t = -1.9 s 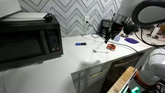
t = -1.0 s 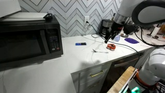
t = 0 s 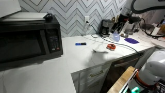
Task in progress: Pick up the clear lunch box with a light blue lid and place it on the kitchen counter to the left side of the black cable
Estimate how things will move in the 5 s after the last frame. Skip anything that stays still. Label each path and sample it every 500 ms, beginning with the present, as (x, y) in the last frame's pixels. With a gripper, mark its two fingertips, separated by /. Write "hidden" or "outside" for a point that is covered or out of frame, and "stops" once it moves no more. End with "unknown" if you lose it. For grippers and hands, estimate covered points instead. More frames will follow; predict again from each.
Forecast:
gripper: (117, 31)/(112, 33) (121, 30)/(117, 31) (125, 32)/(121, 33) (125, 32)/(121, 33) (125, 32)/(120, 33) (124, 33)/(120, 34) (123, 34)/(118, 35) (122, 35)/(119, 35) (120, 36)/(118, 35) stops

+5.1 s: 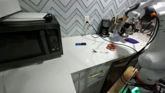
clear lunch box with light blue lid: (115, 37) (115, 37) (114, 36) (117, 36) (119, 33) (121, 33) (123, 33) (122, 34) (120, 35) (116, 33) (113, 31)
gripper: (120, 36)/(119, 35) (119, 36)/(119, 35) (118, 36)/(118, 35) (118, 35)/(118, 35) (121, 34)/(121, 34) (125, 32)/(125, 32) (126, 33)/(126, 33) (123, 35)/(123, 36) (122, 37)/(122, 37) (122, 36)/(122, 37) (118, 32)/(118, 32)

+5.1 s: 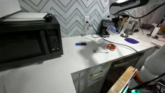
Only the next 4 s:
clear lunch box with light blue lid: (112, 30) (108, 31) (104, 32) (99, 33) (98, 36) (97, 38) (96, 40) (96, 41) (96, 41)
gripper: (117, 31)/(117, 32) (110, 31)/(111, 31) (107, 33)/(107, 33) (107, 33)/(107, 33) (102, 36)/(102, 36) (102, 37)/(102, 38) (102, 39)/(102, 40) (100, 38)/(102, 39) (103, 31)/(107, 33)

